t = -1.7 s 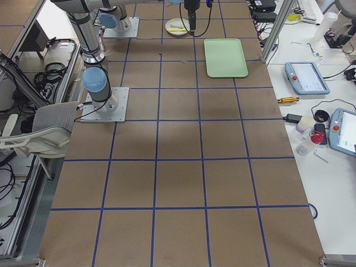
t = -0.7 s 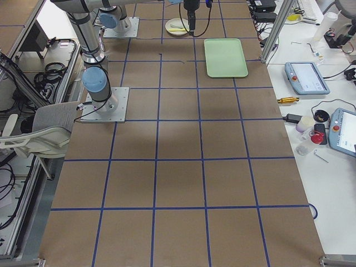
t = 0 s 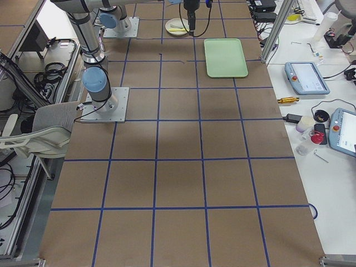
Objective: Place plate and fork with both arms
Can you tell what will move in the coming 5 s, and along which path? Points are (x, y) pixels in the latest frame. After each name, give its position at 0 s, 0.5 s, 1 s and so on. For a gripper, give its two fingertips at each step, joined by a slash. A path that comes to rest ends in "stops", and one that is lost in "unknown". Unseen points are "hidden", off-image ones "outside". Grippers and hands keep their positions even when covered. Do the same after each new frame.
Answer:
cream round plate: (177, 27) (177, 27) (177, 27) (177, 27) (177, 27) (177, 27) (177, 27) (177, 27) (180, 27) (190, 27) (200, 28)
yellow fork: (177, 29) (177, 29) (177, 29) (177, 29) (177, 29) (177, 29) (177, 29) (177, 29) (180, 30) (190, 30) (200, 31)
pale green spoon: (177, 26) (177, 26) (177, 26) (177, 26) (177, 26) (177, 26) (177, 26) (177, 26) (180, 26) (190, 26) (199, 27)
right gripper: outside outside outside outside outside outside outside (181, 17)/(181, 15) (181, 22)/(181, 20) (190, 22)/(190, 20) (199, 22)/(199, 21)

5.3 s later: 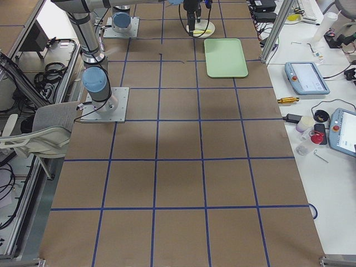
cream round plate: (201, 28) (210, 39) (219, 50) (222, 53) stops
yellow fork: (200, 32) (209, 43) (219, 54) (221, 57) stops
pale green spoon: (200, 27) (209, 38) (218, 49) (220, 52) stops
left gripper: (191, 36)/(191, 34) (191, 36)/(191, 34) (191, 36)/(191, 34) (191, 36)/(191, 34) (191, 36)/(191, 34) (195, 37)/(195, 34) (199, 37)/(199, 35) (210, 45)/(210, 43) (221, 52)/(221, 50) (222, 56)/(222, 53) (219, 57)/(219, 55)
right gripper: (199, 23)/(199, 21) (209, 31)/(209, 29) (219, 40)/(219, 37) outside outside outside outside outside outside outside outside

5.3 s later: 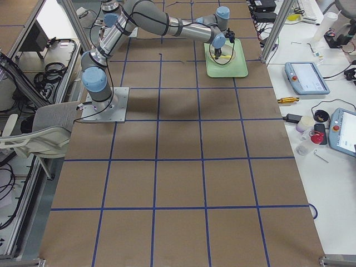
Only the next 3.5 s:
yellow fork: (221, 57) (223, 59) (225, 61) (227, 63) (225, 67) (223, 71) stops
left gripper: (217, 58)/(217, 56) (219, 60)/(219, 58) (221, 62)/(221, 60) (222, 64)/(222, 62) (220, 64)/(220, 62) (217, 63)/(217, 60) (207, 53)/(207, 50) (196, 43)/(196, 40)

